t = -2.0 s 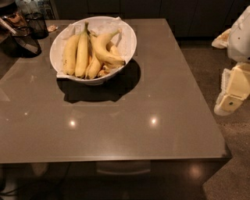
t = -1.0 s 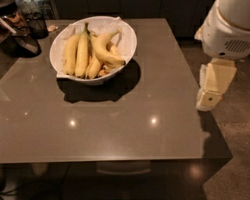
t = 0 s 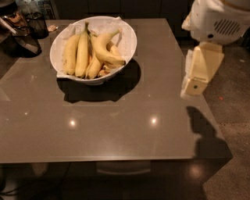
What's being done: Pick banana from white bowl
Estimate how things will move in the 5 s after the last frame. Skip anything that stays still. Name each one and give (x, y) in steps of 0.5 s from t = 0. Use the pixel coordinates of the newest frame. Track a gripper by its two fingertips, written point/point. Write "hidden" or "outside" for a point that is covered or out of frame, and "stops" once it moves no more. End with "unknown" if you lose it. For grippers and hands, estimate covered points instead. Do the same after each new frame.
robot gripper: (188, 96)/(183, 27) (164, 83)/(162, 16) (152, 76)/(152, 11) (138, 70)/(141, 8) (122, 62)/(127, 7) (117, 59)/(123, 11) (114, 59)/(119, 14) (109, 59)/(114, 18) (106, 60)/(111, 21) (102, 61)/(107, 25) (100, 62)/(106, 29)

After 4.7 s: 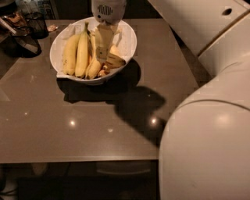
curved yellow banana: (105, 49) (105, 49) (105, 49) (105, 49) (106, 49) (106, 49) (107, 46) (105, 43) (101, 40) (99, 36) (94, 31)
robot gripper: (101, 61)/(106, 27) (100, 62)/(106, 30) (99, 63)/(105, 34) (99, 64)/(105, 39) (101, 65)/(106, 46) (103, 64)/(106, 50) (105, 61)/(108, 48) (106, 58)/(109, 46) (102, 56)/(105, 45) (102, 50)/(105, 40) (98, 44)/(101, 34)

